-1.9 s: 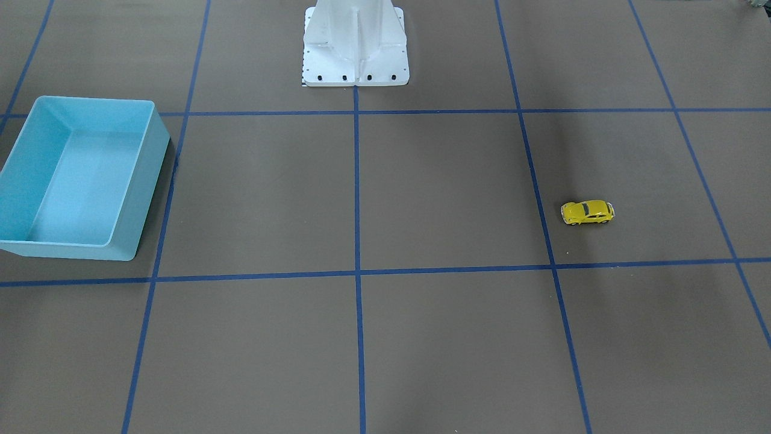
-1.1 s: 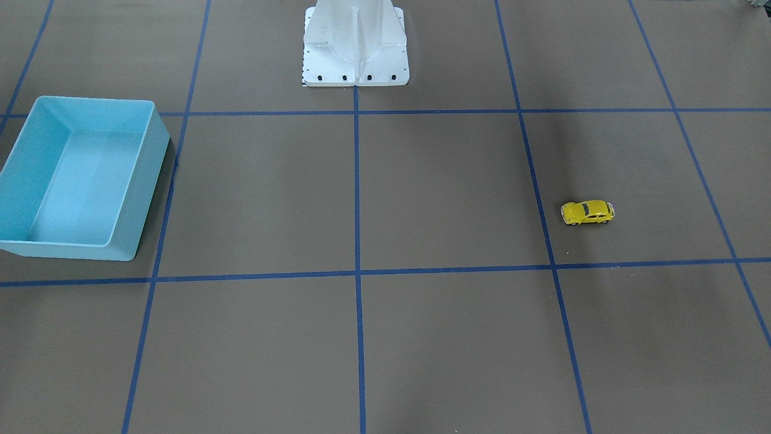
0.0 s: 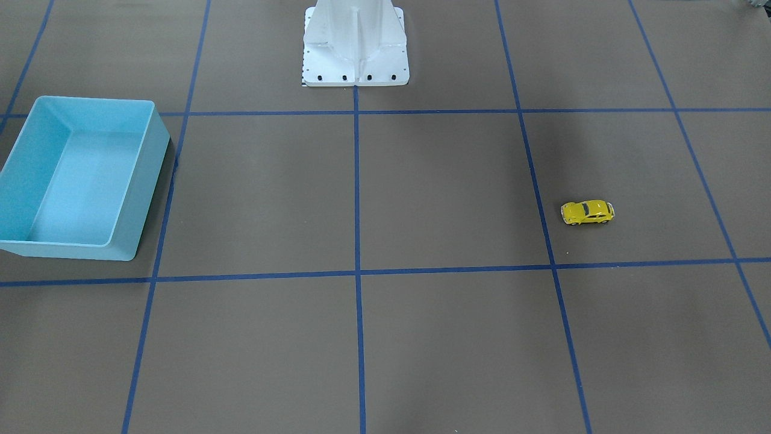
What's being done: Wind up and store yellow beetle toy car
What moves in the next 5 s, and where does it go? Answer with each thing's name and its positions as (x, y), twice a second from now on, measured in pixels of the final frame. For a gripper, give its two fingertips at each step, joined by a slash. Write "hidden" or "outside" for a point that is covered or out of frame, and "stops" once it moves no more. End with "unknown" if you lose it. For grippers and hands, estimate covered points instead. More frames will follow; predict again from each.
robot's left gripper: outside outside/(760, 178) (709, 198)/(661, 171) (647, 197)/(617, 161) (622, 208)/(604, 170) (601, 217)/(588, 180) (590, 224)/(579, 187) (593, 234)/(582, 198) (586, 231)/(576, 195) (582, 227)/(573, 193) (573, 219)/(569, 199)

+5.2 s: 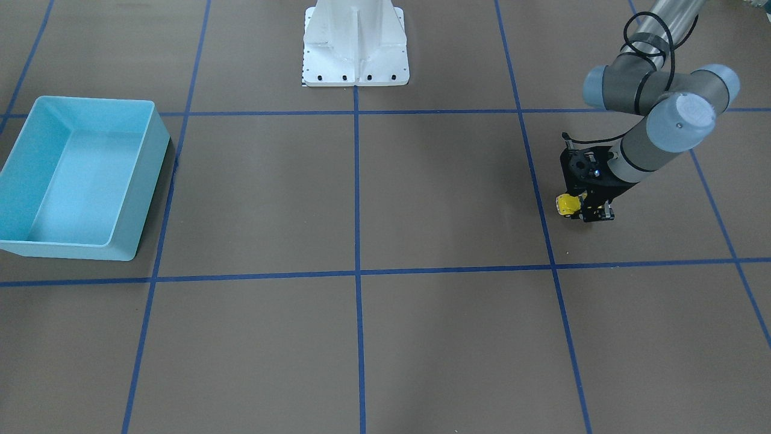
yellow beetle toy car: (582, 205) (581, 202) (581, 200) (586, 203) (587, 203) (588, 203) (591, 203) (604, 203) (625, 203) (640, 199) (654, 195)
robot's left gripper: (573, 217)/(569, 197) (571, 212)/(567, 191) (571, 213)/(567, 193) (575, 215)/(571, 195) (576, 217)/(572, 196) (577, 217)/(573, 197) (579, 216)/(575, 196) (588, 214)/(583, 193) (613, 214)/(609, 194) (630, 210)/(627, 190) (644, 206)/(640, 186)

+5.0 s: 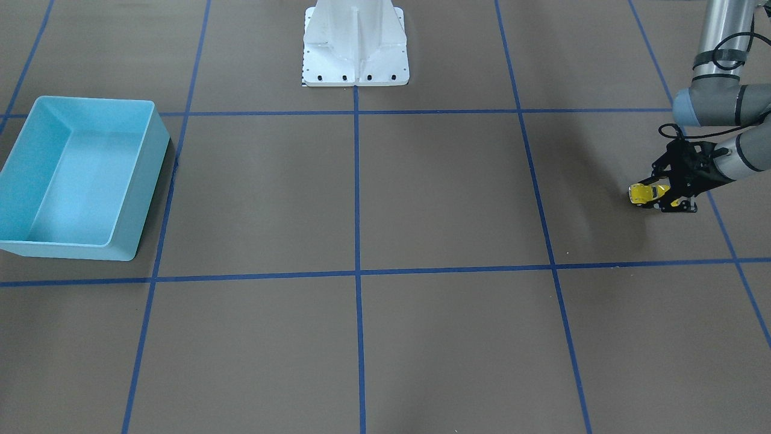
yellow beetle toy car: (654, 195) (652, 193) (540, 173) (420, 151) (351, 139) (298, 130) (264, 124) stops
robot's left gripper: (643, 206)/(640, 186) (659, 207)/(652, 176) (670, 207)/(662, 172) (674, 207)/(665, 171) (668, 209)/(654, 172) (666, 210)/(646, 172) (659, 223)/(630, 189) (675, 238)/(637, 214) (713, 211)/(664, 201) outside/(733, 180) outside
robot's right gripper: outside outside outside outside outside outside outside (30, 194)/outside (146, 166)/(101, 201) (222, 112)/(188, 148) (266, 74)/(240, 105)

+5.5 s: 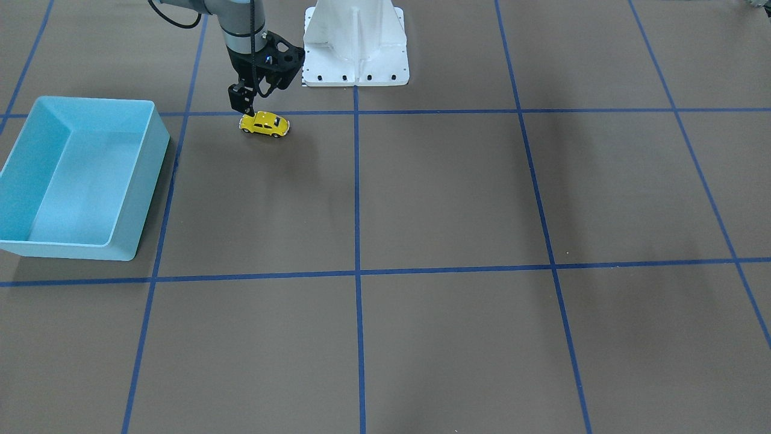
yellow beetle toy car: (264, 124) (264, 124) (264, 124) (264, 124) (264, 124) (264, 123) (265, 122) (235, 122) (187, 123) (148, 126) (113, 136)
robot's right gripper: (271, 83)/(252, 112) (279, 96)/(263, 124) (281, 96)/(266, 123) (275, 98)/(258, 124) (268, 95)/(252, 120) (274, 104)/(258, 129) (272, 114)/(262, 130) (250, 117)/(241, 131) (183, 112)/(171, 127) (155, 111)/(143, 127) (113, 126)/(102, 144)

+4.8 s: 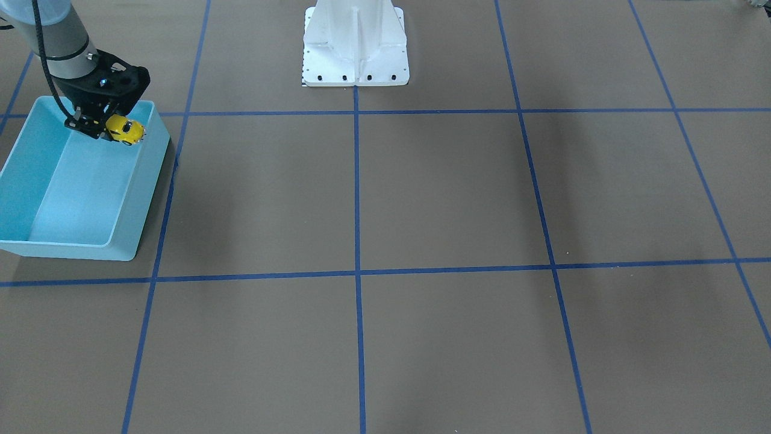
yellow beetle toy car: (120, 128) (96, 154) (95, 161) (96, 168) (97, 174) stops
robot's right gripper: (124, 122)/(113, 139) (99, 145)/(89, 162) (101, 161)/(91, 179) (100, 164)/(90, 181) (104, 162)/(93, 181) (106, 143)/(86, 178) (41, 135)/(9, 172) outside outside outside outside

